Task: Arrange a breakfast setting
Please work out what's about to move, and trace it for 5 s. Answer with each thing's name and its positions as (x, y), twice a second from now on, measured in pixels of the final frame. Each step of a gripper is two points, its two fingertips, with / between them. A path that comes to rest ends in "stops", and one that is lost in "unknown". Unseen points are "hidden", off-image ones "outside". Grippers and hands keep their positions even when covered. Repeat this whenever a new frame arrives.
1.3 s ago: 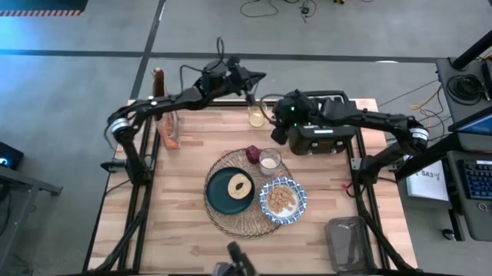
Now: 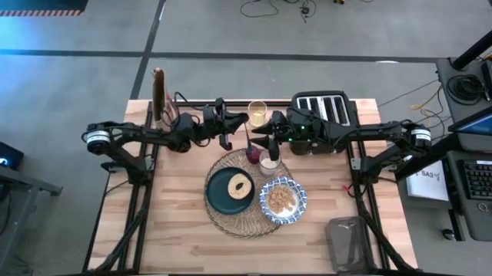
iridescent metal spoon: (247, 133) (249, 133) (252, 133) (255, 132) (262, 128) (273, 130) (293, 146) (308, 162) (314, 179) (308, 190) (304, 192)
robot's left gripper: (247, 115)/(247, 115) (255, 114)/(255, 114) (254, 114)/(254, 114) (255, 116)/(255, 121) (255, 118)/(256, 128) (246, 114)/(248, 124) (232, 119)/(234, 129) (219, 117)/(222, 126) stops
robot's right gripper: (252, 138)/(253, 130) (252, 136)/(253, 130) (252, 135)/(252, 135) (253, 134)/(253, 134) (262, 130)/(262, 130) (270, 132)/(270, 132) (291, 152)/(291, 152) (306, 175)/(306, 175) (316, 190)/(316, 190) (308, 197)/(308, 197) (301, 201)/(301, 201)

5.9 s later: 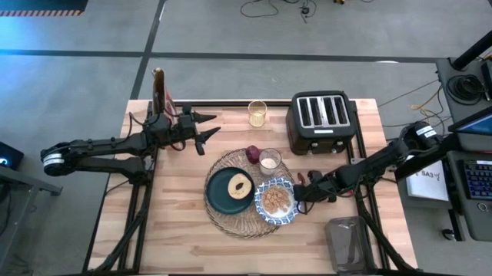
robot's left gripper: (217, 117)/(220, 126) (217, 117)/(220, 126) (217, 115)/(221, 124) (217, 115)/(221, 124) (218, 116)/(221, 125) (218, 117)/(221, 125) (218, 117)/(221, 125) (218, 117)/(221, 125) (218, 120)/(221, 129) (220, 126)/(223, 135) (221, 127)/(223, 136)
robot's right gripper: (301, 202)/(301, 202) (300, 206)/(303, 206) (307, 202)/(309, 201) (307, 187)/(308, 184) (308, 176)/(308, 173) (308, 172)/(308, 169) (305, 174)/(305, 171) (305, 174)/(305, 171) (306, 173)/(306, 170) (312, 168)/(311, 165) (314, 166)/(314, 164)

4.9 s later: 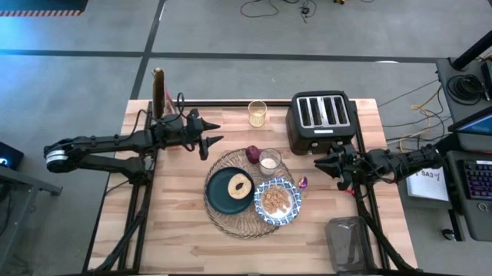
robot's left gripper: (221, 127)/(223, 136) (221, 130)/(224, 139) (223, 136)/(225, 145) (219, 142)/(221, 152) (209, 138)/(212, 147) (204, 138)/(207, 147) (198, 140)/(201, 149) stops

